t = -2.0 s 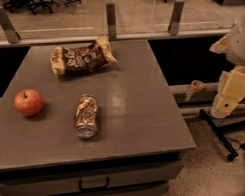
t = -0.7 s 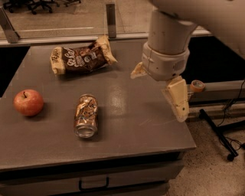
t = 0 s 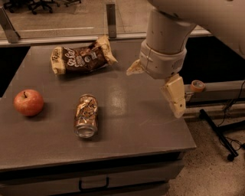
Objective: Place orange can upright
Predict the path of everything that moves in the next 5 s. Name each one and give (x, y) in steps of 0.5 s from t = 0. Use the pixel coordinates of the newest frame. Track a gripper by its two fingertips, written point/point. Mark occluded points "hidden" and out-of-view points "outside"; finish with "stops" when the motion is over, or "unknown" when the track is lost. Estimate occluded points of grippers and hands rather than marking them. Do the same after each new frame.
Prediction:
orange soda can: (86, 116) (86, 116) (86, 116) (86, 116) (86, 116) (86, 116) (86, 116) (83, 116) (80, 113) (88, 93) (97, 74)
robot gripper: (127, 74)/(178, 117) (100, 80)/(161, 112) (70, 85)/(139, 105) (65, 87)/(133, 104) (55, 91)/(122, 103) (49, 100)/(114, 106) (51, 111)/(107, 111) (66, 115)/(97, 114) (64, 111)/(94, 112) (73, 92)/(103, 92) (81, 73)/(111, 72)

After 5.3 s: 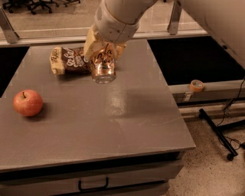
orange soda can: (103, 61) (112, 54) (118, 50) (115, 52) (110, 52) (109, 59) (110, 67) (115, 73) (121, 77) (127, 82) (130, 88)
robot gripper: (87, 60)/(117, 58) (96, 49)/(123, 51) (102, 44)/(124, 48) (99, 45)/(118, 51) (96, 44)/(111, 49) (95, 54)/(109, 53) (96, 65)/(110, 59) (101, 72)/(115, 64) (108, 77)/(121, 66) (114, 83)/(127, 71) (118, 88)/(131, 75)

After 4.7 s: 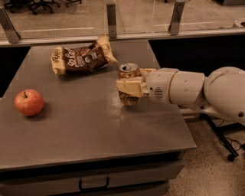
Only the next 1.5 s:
orange soda can: (129, 84) (130, 89) (131, 92) (132, 95)
robot gripper: (116, 85)/(130, 72) (118, 89)/(132, 77) (119, 92)/(133, 79) (116, 99)/(142, 78)

